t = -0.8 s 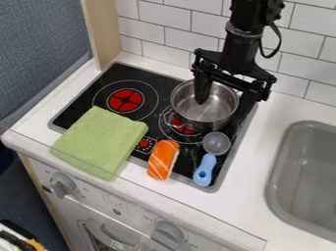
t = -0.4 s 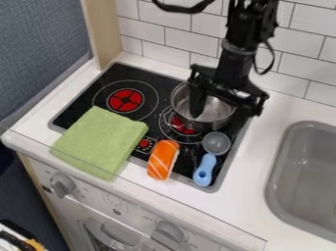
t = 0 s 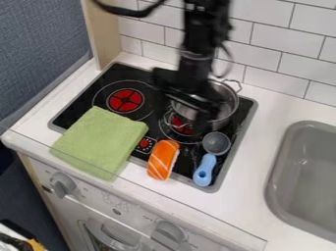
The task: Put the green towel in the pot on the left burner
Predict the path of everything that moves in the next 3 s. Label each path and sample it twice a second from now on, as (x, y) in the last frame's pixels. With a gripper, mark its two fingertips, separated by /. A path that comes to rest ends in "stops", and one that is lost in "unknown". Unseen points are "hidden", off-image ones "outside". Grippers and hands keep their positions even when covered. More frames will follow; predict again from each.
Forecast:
green towel: (99, 143) (99, 143) (99, 143) (100, 141) (114, 113) (132, 85) (134, 83)
black robot gripper: (159, 118)/(198, 134) (112, 123)/(147, 138) (82, 133)/(116, 146) (85, 131)/(117, 143) (102, 106)/(131, 116) (121, 82)/(148, 90) (121, 77)/(149, 84)

